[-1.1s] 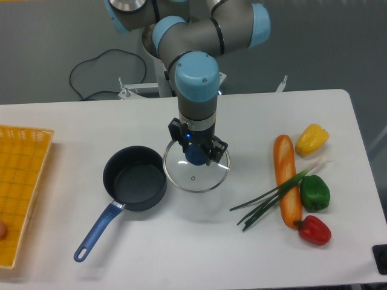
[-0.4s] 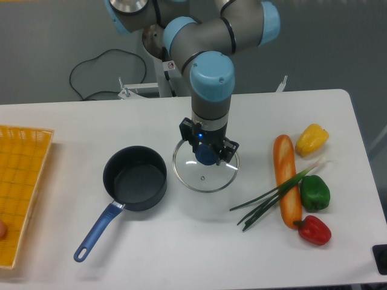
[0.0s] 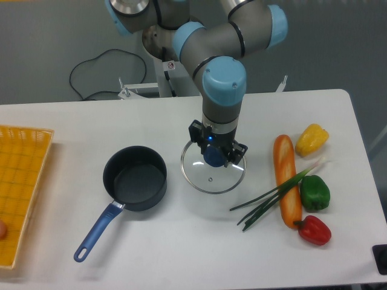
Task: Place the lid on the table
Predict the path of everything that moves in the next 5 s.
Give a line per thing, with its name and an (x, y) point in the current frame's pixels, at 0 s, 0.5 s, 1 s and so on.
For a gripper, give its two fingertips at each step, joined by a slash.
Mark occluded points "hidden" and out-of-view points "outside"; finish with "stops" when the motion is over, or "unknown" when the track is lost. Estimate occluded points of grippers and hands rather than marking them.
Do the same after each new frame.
glass lid with blue knob: (213, 166) (218, 178) (220, 187) (220, 192) (218, 199) (215, 205) (209, 210) (206, 215) (204, 218) stops
gripper: (223, 162)/(208, 154) (228, 175)/(213, 167) (229, 185)/(214, 177) (229, 190)/(214, 182) (226, 198)/(211, 190) (224, 203)/(209, 195) (217, 209)/(202, 201) (213, 215)/(198, 207) (213, 217)/(197, 209) (211, 218)/(196, 210) (211, 219)/(195, 211)

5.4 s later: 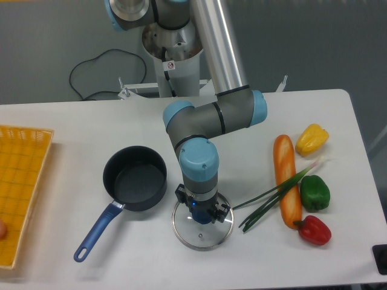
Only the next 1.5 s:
gripper: (212, 220)/(194, 211) (217, 221)/(189, 208) (218, 220)/(189, 205) (229, 216)/(198, 203)

